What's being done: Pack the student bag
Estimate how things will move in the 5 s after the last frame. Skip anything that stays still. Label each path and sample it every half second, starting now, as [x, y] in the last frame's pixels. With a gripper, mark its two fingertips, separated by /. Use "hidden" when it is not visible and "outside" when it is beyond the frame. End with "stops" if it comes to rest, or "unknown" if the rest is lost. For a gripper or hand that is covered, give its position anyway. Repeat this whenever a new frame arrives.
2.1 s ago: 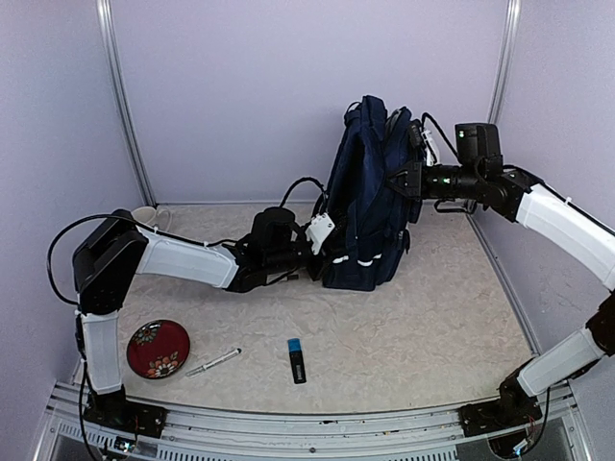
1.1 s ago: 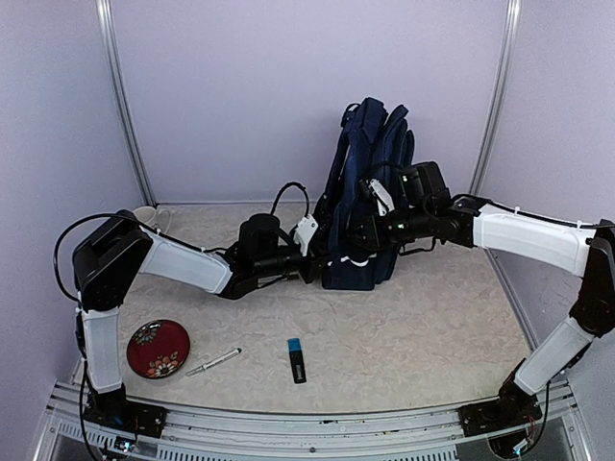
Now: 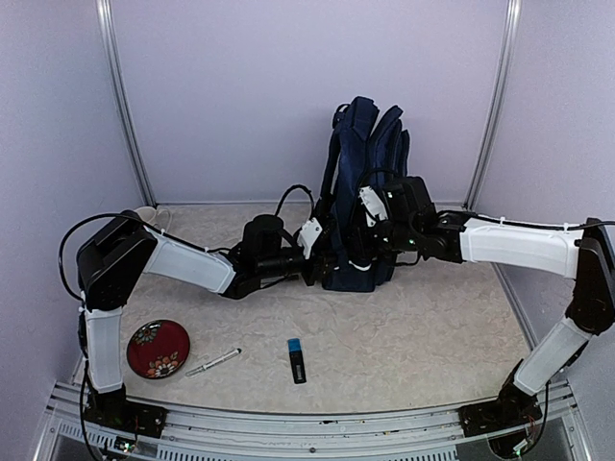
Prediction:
navy blue backpack: [364, 196] [366, 196] [366, 195] [367, 195] [374, 198] [379, 201] stops
robot's left gripper: [340, 250]/[346, 259] [341, 252]/[343, 256] [339, 252]/[340, 253] [338, 252]/[339, 253] [339, 253]/[340, 254] [340, 252]/[342, 257] [342, 209]/[355, 242] [356, 221]/[367, 243] [356, 234]/[356, 236] [352, 241]/[353, 242] [351, 239]/[352, 241]
robot's right gripper: [343, 238]/[350, 236] [353, 246]/[361, 243] [345, 242]/[350, 240] [353, 237]/[354, 237] [363, 232]/[363, 232] [372, 230]/[372, 230] [371, 228]/[371, 228] [371, 227]/[371, 227] [373, 234]/[373, 234] [372, 245]/[372, 245] [363, 237]/[367, 237]

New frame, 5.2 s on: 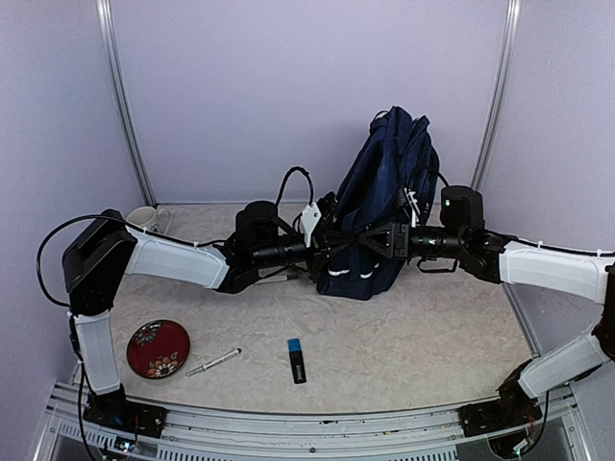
navy blue backpack: [379, 205] [378, 205] [377, 205] [377, 205] [377, 205] [381, 208] [381, 211] [381, 211] [382, 212] [382, 213] [384, 217]
robot's left gripper: [351, 238]/[352, 240] [350, 237]/[351, 239] [349, 237]/[350, 238] [349, 236]/[350, 238] [348, 241]/[349, 243] [354, 245]/[355, 246] [358, 248]/[359, 250] [357, 247]/[358, 248] [358, 245]/[359, 246] [355, 249]/[356, 250] [364, 257]/[365, 259]
robot's right gripper: [362, 238]/[366, 238] [358, 235]/[359, 235] [365, 243]/[366, 243] [371, 233]/[371, 233] [395, 169]/[395, 169] [378, 262]/[389, 254] [368, 247]/[377, 242] [366, 241]/[376, 237] [369, 246]/[369, 246] [363, 255]/[364, 254] [367, 254]/[369, 252]

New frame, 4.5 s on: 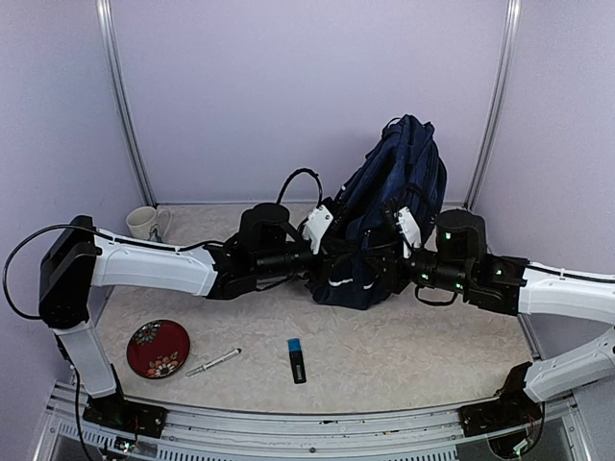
navy blue backpack: [382, 213] [384, 217] [383, 218] [383, 219] [384, 220] [385, 220] [385, 221] [384, 222] [379, 226] [376, 225] [374, 225]
robot's left gripper: [355, 249]/[356, 250] [364, 257]/[365, 259] [363, 261]/[364, 263] [361, 263]/[362, 265] [364, 265]/[365, 267] [364, 265]/[365, 267] [364, 265]/[365, 267] [363, 264]/[364, 266] [353, 260]/[354, 262] [349, 237]/[368, 274] [371, 191]/[384, 212]
robot's right gripper: [363, 255]/[364, 254] [367, 254]/[369, 252] [384, 250]/[388, 247] [381, 266]/[388, 260] [380, 258]/[388, 253] [372, 258]/[380, 252] [373, 266]/[374, 266] [382, 248]/[382, 248] [397, 217]/[398, 217] [388, 212]/[389, 212] [383, 212]/[383, 212]

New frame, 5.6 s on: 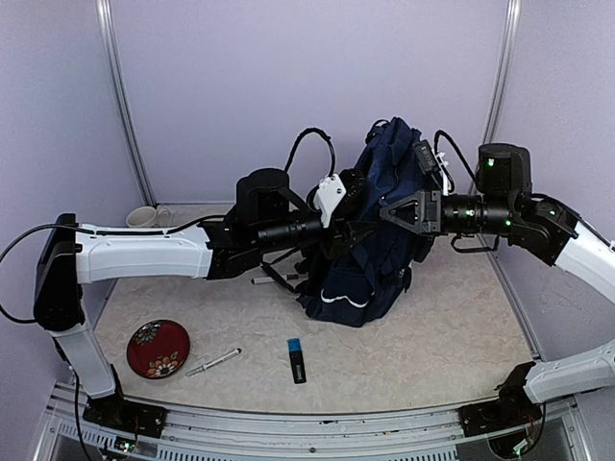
robot's left gripper: [367, 204]/[379, 226] [379, 214]/[380, 216] [376, 214]/[377, 216] [376, 215]/[377, 217] [376, 219]/[377, 221] [377, 221]/[378, 224] [376, 222]/[378, 224] [376, 219]/[377, 222] [377, 221]/[379, 223] [367, 225]/[368, 227] [355, 226]/[356, 229]
robot's right gripper: [382, 212]/[382, 212] [375, 208]/[379, 207] [412, 214]/[417, 189] [384, 251]/[387, 230] [377, 229]/[377, 210] [373, 217]/[374, 201] [370, 214]/[370, 205] [365, 213]/[365, 206] [360, 212]/[360, 211] [360, 209]/[361, 208] [382, 174]/[382, 173]

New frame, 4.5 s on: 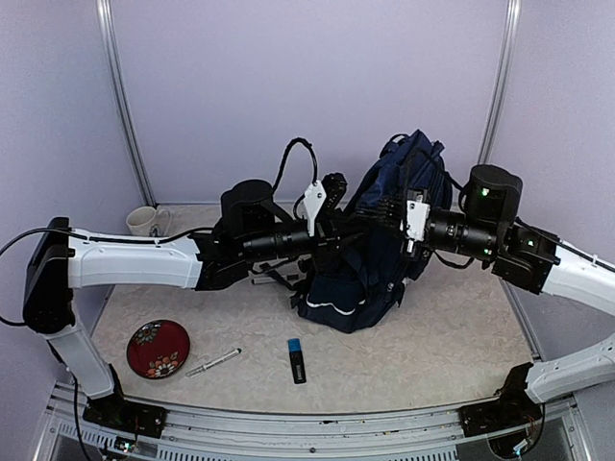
navy blue backpack: [376, 235] [370, 237] [369, 234] [375, 232] [374, 231] [369, 233] [359, 238] [349, 248] [347, 251] [355, 245] [365, 244]
robot's left gripper: [366, 225]/[367, 227] [355, 227]/[356, 229] [348, 224]/[349, 226] [337, 222]/[345, 239] [358, 121]/[393, 164] [392, 150]/[400, 157] [363, 172]/[366, 176] [327, 182]/[329, 186] [319, 183]/[321, 186] [311, 167]/[313, 170] [329, 160]/[331, 164]
robot's right gripper: [361, 209]/[361, 207] [382, 174]/[383, 173] [408, 160]/[408, 160] [433, 133]/[433, 133] [426, 123]/[427, 123] [416, 123]/[416, 123] [428, 125]/[429, 124] [437, 171]/[437, 171] [433, 190]/[433, 190] [445, 188]/[445, 188] [476, 194]/[476, 194]

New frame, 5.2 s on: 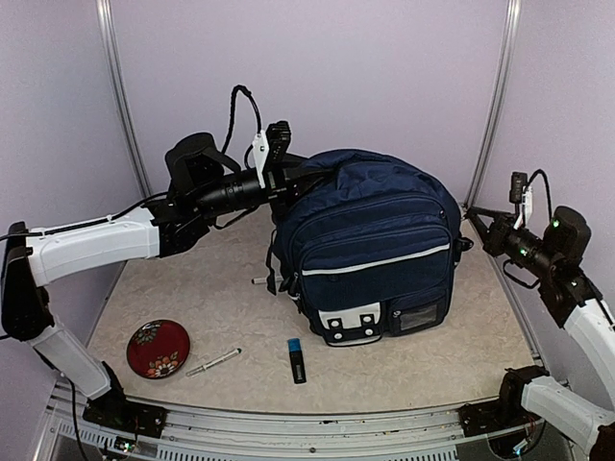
navy blue backpack: [367, 245] [367, 250] [366, 244] [365, 245] [362, 243] [365, 238] [371, 235] [376, 234] stops
robot's left gripper: [327, 167]/[329, 170] [327, 177]/[329, 180] [325, 166]/[327, 169] [330, 169]/[332, 171] [312, 172]/[327, 196] [284, 211]/[306, 246] [306, 236]/[323, 268] [328, 262]/[328, 263] [329, 262]/[329, 263] stops
robot's right gripper: [471, 211]/[472, 211] [470, 220]/[472, 220] [473, 216]/[484, 194] [419, 237]/[425, 220] [413, 220]/[414, 217] [418, 211]/[418, 208] [414, 203]/[414, 201] [428, 184]/[442, 170] [369, 254]/[384, 217] [346, 289]/[344, 258] [354, 270]/[347, 255]

